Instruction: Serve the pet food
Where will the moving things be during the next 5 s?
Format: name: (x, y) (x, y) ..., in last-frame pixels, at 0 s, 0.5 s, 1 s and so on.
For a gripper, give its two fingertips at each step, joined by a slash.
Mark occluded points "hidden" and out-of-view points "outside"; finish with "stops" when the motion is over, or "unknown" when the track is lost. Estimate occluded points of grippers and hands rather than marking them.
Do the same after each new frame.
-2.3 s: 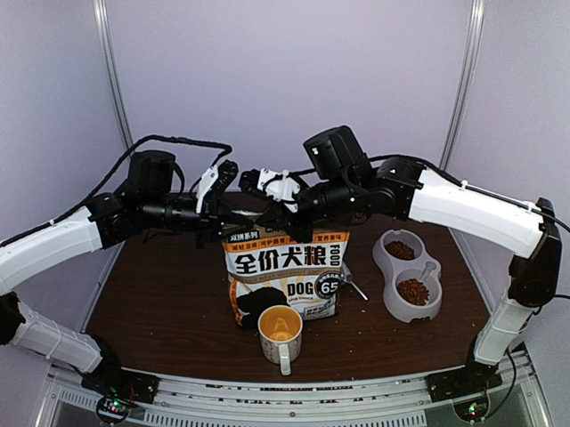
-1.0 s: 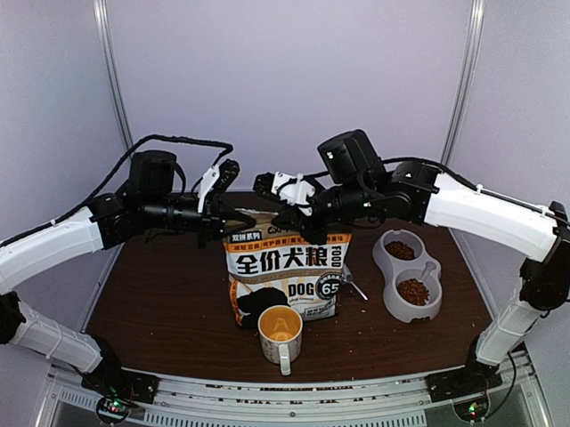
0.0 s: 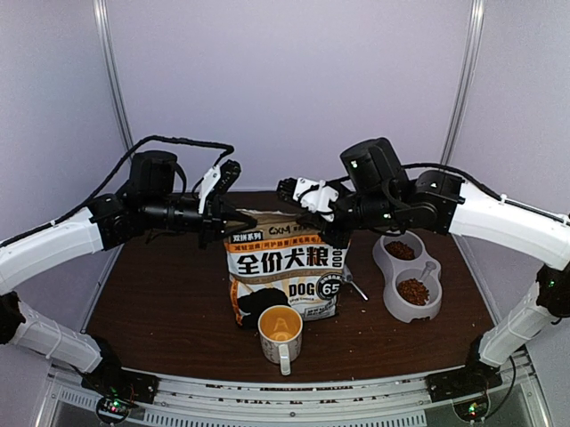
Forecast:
robot's left gripper: (254, 221)/(255, 222) (254, 221)/(254, 222) (254, 221)/(254, 222) (254, 222)/(254, 222) (253, 221)/(254, 222) (253, 222)/(253, 222) (246, 216)/(249, 226) (233, 193)/(240, 221) (233, 214)/(237, 230) (238, 223)/(238, 224) (237, 225)/(238, 225)
robot's right gripper: (302, 219)/(302, 219) (312, 218)/(312, 217) (319, 217)/(320, 217) (325, 217)/(326, 217) (337, 217)/(337, 216) (344, 217)/(344, 217) (375, 216)/(383, 204) (371, 213)/(390, 186) (292, 229)/(306, 193) (260, 222)/(264, 206) (251, 228)/(253, 217)

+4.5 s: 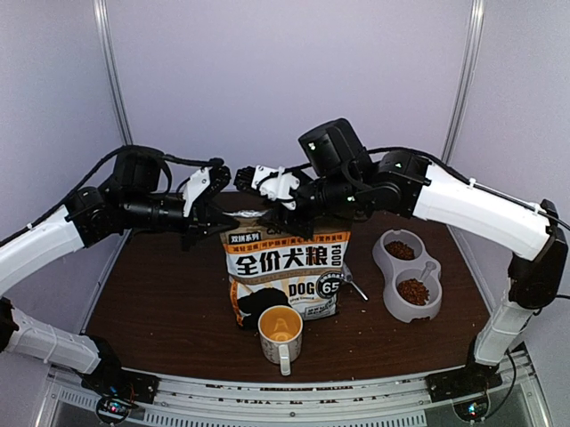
robot's right gripper: (259, 222)/(263, 206) (251, 228)/(253, 218) (249, 225)/(249, 224) (253, 221)/(253, 221) (244, 223)/(245, 218) (240, 223)/(240, 223) (247, 222)/(249, 216) (255, 222)/(256, 219) (267, 220)/(267, 220) (280, 220)/(281, 219) (295, 220)/(295, 219)

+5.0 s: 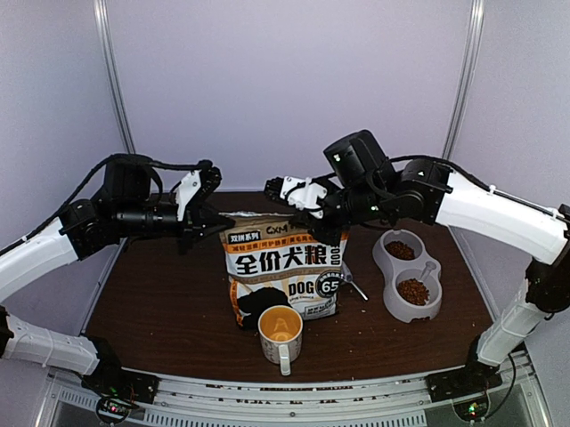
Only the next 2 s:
robot's left gripper: (232, 221)/(232, 221) (223, 201)/(233, 228) (201, 145)/(224, 155) (115, 243)/(143, 234) (92, 250)/(120, 239)
robot's right gripper: (295, 220)/(295, 219) (344, 212)/(356, 188) (372, 173)/(398, 158) (428, 212)/(456, 217) (451, 235)/(479, 244)

